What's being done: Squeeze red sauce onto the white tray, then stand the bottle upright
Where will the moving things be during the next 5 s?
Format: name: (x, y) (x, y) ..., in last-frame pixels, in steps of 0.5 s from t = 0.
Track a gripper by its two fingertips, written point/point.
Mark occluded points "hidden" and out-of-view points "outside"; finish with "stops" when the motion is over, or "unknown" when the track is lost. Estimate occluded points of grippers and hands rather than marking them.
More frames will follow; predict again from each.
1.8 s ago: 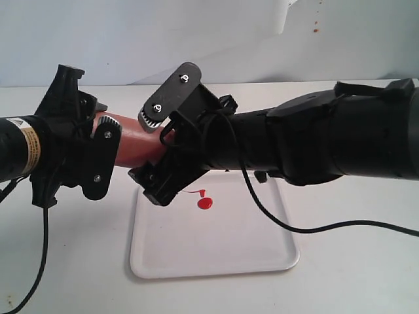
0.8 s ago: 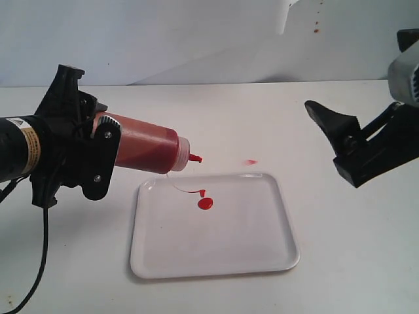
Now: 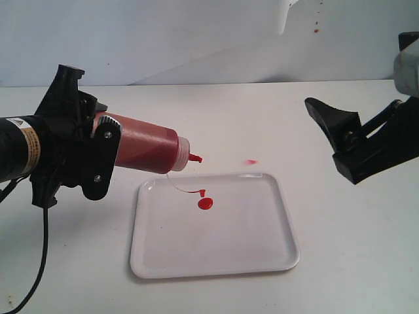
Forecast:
red sauce squeeze bottle: (137, 143) (137, 143) (137, 143) (137, 143) (137, 143) (138, 143) (135, 128) (128, 116) (134, 126) (135, 132) (134, 138)
robot's left gripper: (101, 107)/(91, 155) (101, 107)/(91, 155) (101, 107)/(91, 155) (101, 107)/(91, 155) (101, 107)/(91, 155) (101, 108)/(92, 156) (89, 101)/(92, 153) (76, 90)/(90, 147) (85, 104)/(102, 160) (90, 112)/(112, 166) (88, 126)/(113, 177)
robot's right gripper: (310, 106)/(398, 46) (310, 106)/(398, 46) (310, 106)/(398, 46) (311, 106)/(398, 47) (319, 105)/(387, 64) (353, 87)/(353, 87) (345, 89)/(345, 89) (317, 95)/(317, 95) (306, 98)/(307, 98) (309, 94)/(309, 94) (308, 95)/(308, 95)

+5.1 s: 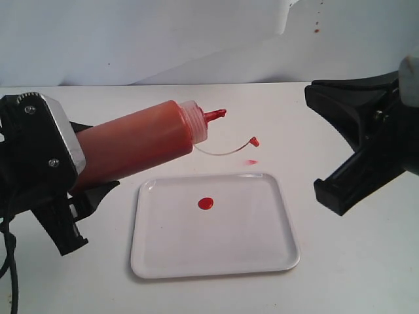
red sauce squeeze bottle: (135, 142) (139, 144) (145, 149) (146, 137) (134, 100) (129, 81) (141, 83) (153, 85) (151, 95) (150, 106) (167, 112)
robot's left gripper: (90, 131)/(114, 182) (98, 137)/(124, 188) (104, 145)/(131, 195) (113, 136)/(147, 182) (103, 113)/(146, 155) (94, 89)/(142, 129) (107, 88)/(154, 132) (128, 95)/(172, 150) (136, 120)/(175, 168) (174, 129)/(207, 168) (192, 124)/(223, 152)
robot's right gripper: (308, 95)/(308, 95) (305, 95)/(305, 95) (305, 96)/(305, 96) (298, 98)/(298, 98) (261, 115)/(261, 115) (237, 144)/(279, 90) (201, 176)/(267, 106) (110, 161)/(177, 80) (88, 130)/(134, 79) (130, 140)/(164, 90) (163, 137)/(189, 100)

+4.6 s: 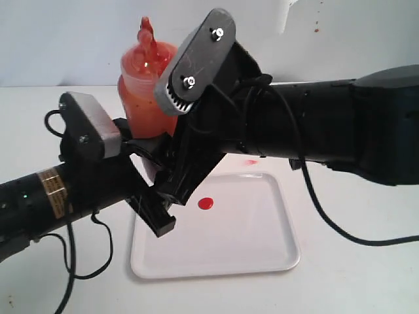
red sauce squeeze bottle: (149, 108) (171, 113) (192, 118) (198, 115) (194, 115) (199, 116) (207, 118) (212, 118) (211, 117) (209, 118) (207, 119)
robot's left gripper: (179, 132)/(212, 168) (196, 124)/(227, 152) (194, 135)/(220, 161) (204, 124)/(229, 148) (196, 129)/(219, 149) (198, 125)/(220, 145) (195, 120)/(224, 149) (181, 119)/(213, 151) (130, 95)/(168, 122) stops
robot's right gripper: (136, 145)/(168, 97) (172, 137)/(197, 102) (181, 146)/(202, 118) (195, 139)/(217, 112) (187, 138)/(208, 114) (192, 135)/(214, 111) (194, 135)/(216, 112) (202, 131)/(225, 111) (198, 131)/(222, 113) (191, 134)/(227, 108) (191, 133)/(229, 108)

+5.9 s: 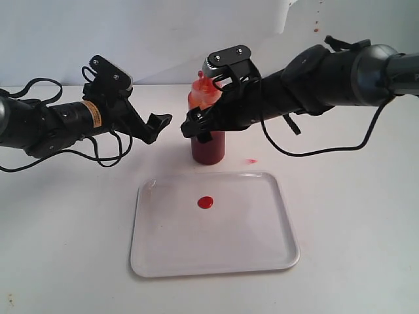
robot's left gripper: (131, 92)/(170, 119) (131, 92)/(170, 119) (129, 94)/(167, 121) (112, 62)/(158, 90) (94, 30)/(149, 58) outside/(128, 14) outside/(104, 35) outside/(32, 48) (43, 73)/(43, 74) stops
robot's right gripper: (186, 131)/(228, 112) (215, 155)/(257, 131) (257, 154)/(291, 134) (289, 109)/(291, 108) (310, 76)/(310, 76) (356, 68)/(356, 68) outside outside stops

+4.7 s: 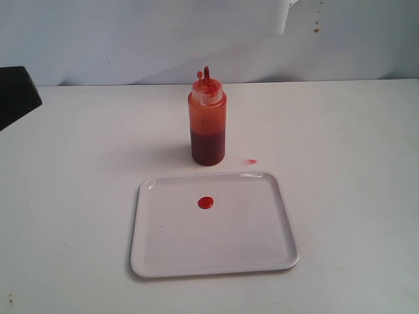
robot's left gripper: (43, 74)/(43, 74) (41, 73)/(41, 73) outside outside outside outside outside outside outside outside outside

